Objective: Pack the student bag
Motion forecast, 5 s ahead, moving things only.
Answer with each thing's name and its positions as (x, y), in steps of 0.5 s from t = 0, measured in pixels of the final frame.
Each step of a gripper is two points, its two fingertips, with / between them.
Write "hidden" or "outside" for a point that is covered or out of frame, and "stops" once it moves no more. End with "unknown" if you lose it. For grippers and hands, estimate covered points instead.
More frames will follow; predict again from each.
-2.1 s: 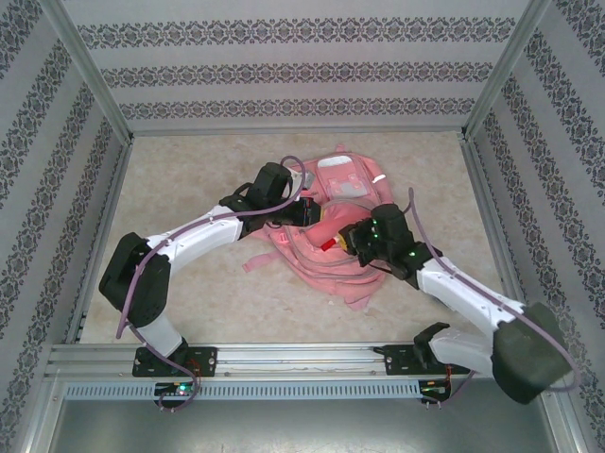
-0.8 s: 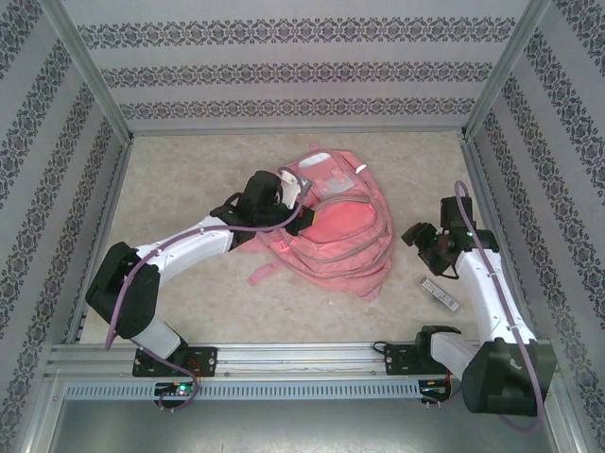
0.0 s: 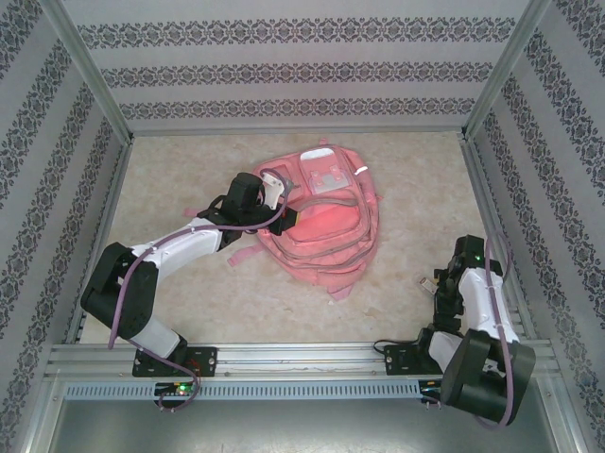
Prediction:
pink backpack: (319, 218) (319, 218) (318, 218) (316, 219) (316, 220) (315, 220) (314, 218) (314, 216) (310, 218) (299, 224) (288, 230)
slim white labelled case: (439, 293) (441, 297) (413, 266) (364, 234) (332, 213) (326, 206) hidden hidden hidden hidden hidden
robot's left gripper: (298, 216)/(298, 216) (298, 215)/(298, 215) (298, 211)/(298, 211) (304, 197)/(305, 197) (306, 198)/(306, 198) (305, 196)/(306, 196) (291, 192)/(303, 192) (280, 204)/(298, 213) (275, 231)/(286, 238) (277, 230)/(286, 251) (300, 247)/(298, 265)
robot's right gripper: (440, 288)/(439, 321) (440, 288)/(438, 311) (426, 267)/(429, 280) (357, 232)/(362, 244) (326, 201)/(333, 219) (326, 204)/(334, 219) (337, 225)/(348, 232) (354, 251)/(359, 253) (359, 234)/(361, 235) (347, 206)/(357, 210) (359, 235)/(371, 240)

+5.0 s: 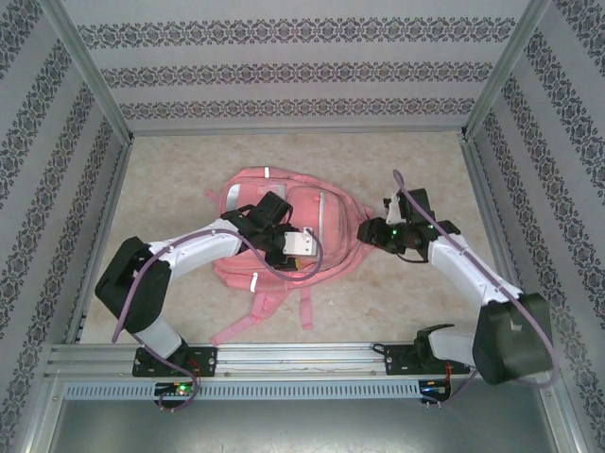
pink backpack: (288, 230) (290, 231) (294, 232) (295, 232) (292, 233) (288, 220) (315, 225) (321, 228) stops
robot's left gripper: (300, 247)/(298, 265) (307, 257)/(307, 257) (310, 252)/(310, 252) (309, 253)/(309, 253) (305, 249)/(305, 249) (286, 233)/(286, 236) (265, 216)/(271, 236) (282, 236)/(279, 260) (290, 246)/(288, 259) (294, 259)/(294, 259) (297, 260)/(297, 260)
robot's right gripper: (359, 235)/(371, 240) (343, 264)/(356, 269) (314, 266)/(330, 267) (318, 261)/(318, 261) (350, 242)/(350, 242) (337, 250)/(337, 250) (299, 269)/(299, 269) (296, 269)/(296, 269) (296, 268)/(296, 268) (295, 276)/(300, 275) (289, 276)/(301, 273)

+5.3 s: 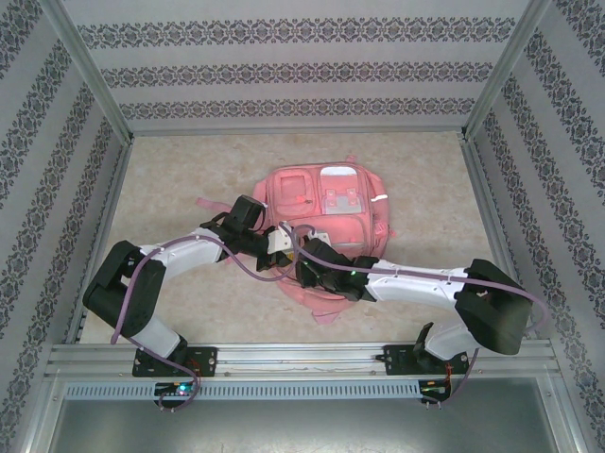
pink backpack: (320, 234) (320, 234) (320, 234) (317, 234) (312, 232) (307, 231) (301, 230) (294, 231) (287, 232) (283, 235) (281, 240)
robot's left gripper: (297, 260)/(297, 260) (299, 259)/(299, 259) (292, 256)/(292, 256) (297, 251)/(297, 252) (301, 253)/(301, 253) (306, 257)/(307, 257) (306, 255)/(306, 255) (304, 254)/(305, 254) (301, 260)/(302, 260) (293, 260)/(294, 261) (284, 265)/(284, 265)
robot's right gripper: (301, 268)/(305, 267) (307, 267)/(307, 267) (351, 265)/(351, 265) (307, 268)/(319, 266) (304, 272)/(317, 262) (309, 273)/(318, 259) (310, 264)/(315, 257) (317, 256)/(319, 253) (310, 259)/(312, 256) (306, 260)/(306, 260) (323, 257)/(323, 257)

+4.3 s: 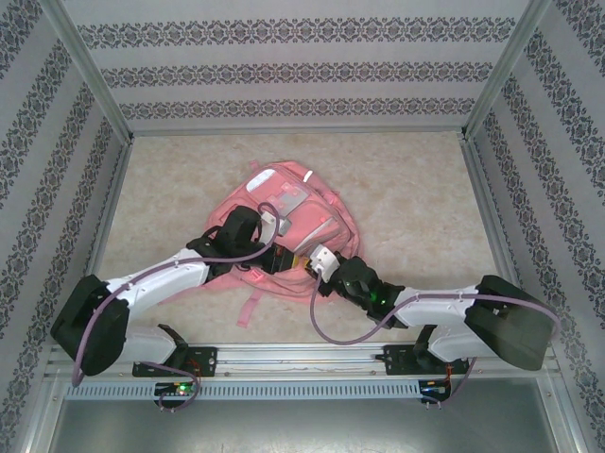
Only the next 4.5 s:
robot's left gripper: (297, 261)/(297, 261) (287, 262)/(287, 263) (278, 268)/(278, 268) (251, 239)/(254, 255) (271, 254)/(268, 280) (276, 264)/(276, 265) (278, 263)/(277, 264) (244, 202)/(267, 233) (185, 223)/(218, 228) (181, 208)/(213, 210)
robot's right gripper: (307, 260)/(307, 260) (312, 260)/(312, 260) (344, 250)/(345, 250) (324, 265)/(324, 265) (297, 273)/(297, 273) (296, 275)/(296, 275) (309, 261)/(312, 259) (345, 226)/(378, 218) (404, 224)/(437, 229) (394, 212)/(425, 214)

